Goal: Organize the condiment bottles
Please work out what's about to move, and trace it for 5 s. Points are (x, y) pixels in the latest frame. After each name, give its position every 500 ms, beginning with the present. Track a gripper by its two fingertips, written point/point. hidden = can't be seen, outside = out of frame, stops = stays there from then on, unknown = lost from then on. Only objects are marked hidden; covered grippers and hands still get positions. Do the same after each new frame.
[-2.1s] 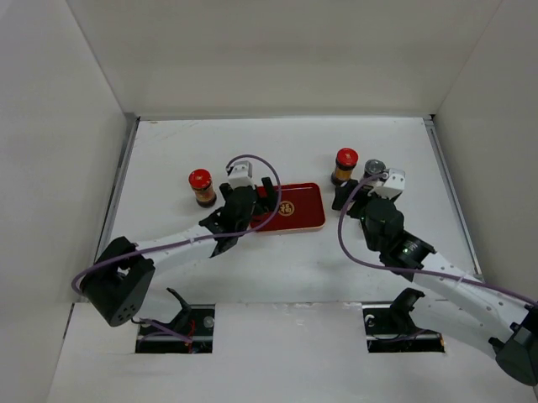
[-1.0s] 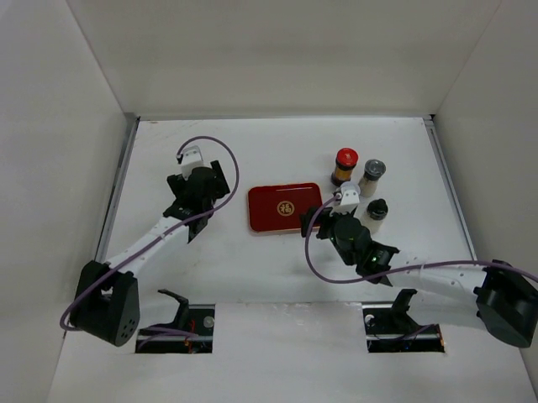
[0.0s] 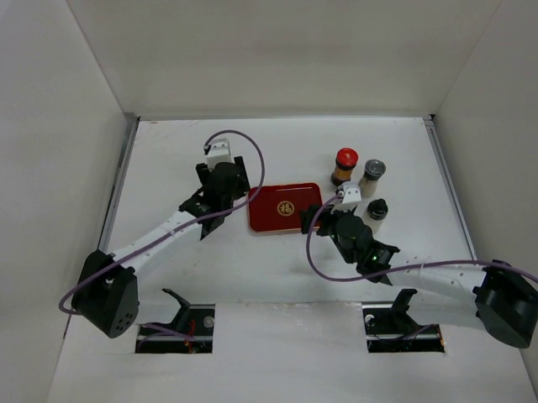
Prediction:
red-lidded sauce jar: (344, 166) (344, 166) (344, 166) (344, 166) (344, 166) hidden (344, 166) (343, 167) (327, 167) (302, 175) (286, 188)
robot's left gripper: (219, 177)/(240, 174) (254, 181)/(275, 181) (252, 181)/(273, 182) (247, 176)/(276, 177) (238, 169)/(265, 168) (224, 193)/(242, 190) (218, 189)/(237, 185) (216, 190)/(236, 184) (213, 191)/(236, 183) stops
robot's right gripper: (300, 210)/(327, 206) (317, 204)/(324, 204) (315, 204)/(331, 203) (314, 204)/(333, 204) (319, 196)/(324, 196) (331, 147)/(359, 152) (337, 147)/(364, 150) (332, 156)/(358, 158) (331, 158)/(352, 159) (285, 165)/(306, 161) (276, 178)/(296, 173)

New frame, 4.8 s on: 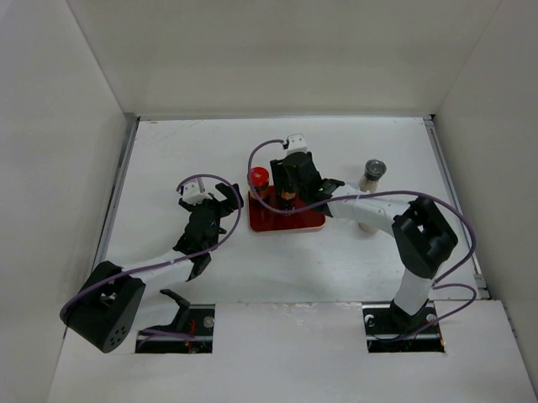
robot's right gripper: (277, 178)/(297, 173) (273, 170)/(298, 165) (333, 167)/(339, 168) (340, 178)/(366, 182) (339, 183)/(361, 188) (337, 183)/(357, 186) (304, 174)/(324, 175) (301, 174)/(323, 175) (349, 169)/(357, 171) (370, 198)/(398, 211) (368, 204)/(387, 212)

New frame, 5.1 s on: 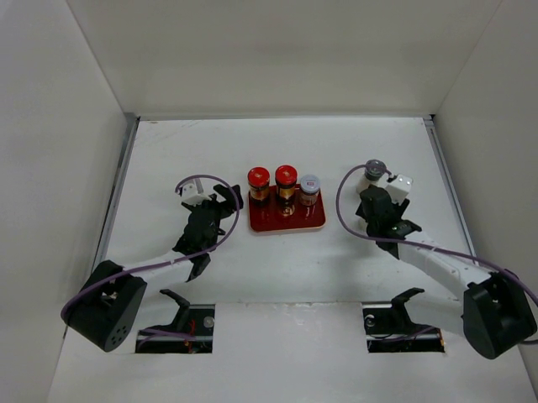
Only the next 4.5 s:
grey-capped spice grinder: (371, 178) (371, 178) (371, 178) hidden hidden hidden (342, 194) (318, 206) (301, 202) (301, 205)
robot's left gripper: (215, 193)/(237, 185) (210, 193)/(234, 183) (206, 194)/(231, 184) (207, 194)/(231, 184) (208, 195)/(232, 184) (209, 196)/(234, 186) (209, 196)/(234, 186) (208, 197)/(233, 187) (204, 196)/(229, 184) (200, 199)/(225, 186)
robot's right gripper: (367, 204)/(387, 212) (303, 187)/(325, 188) (263, 204)/(282, 200) (270, 185)/(299, 182) (372, 152)/(399, 163) (365, 159)/(391, 168) (359, 168)/(378, 174) (313, 187)/(334, 186) (291, 186)/(311, 184) (290, 185)/(318, 184)

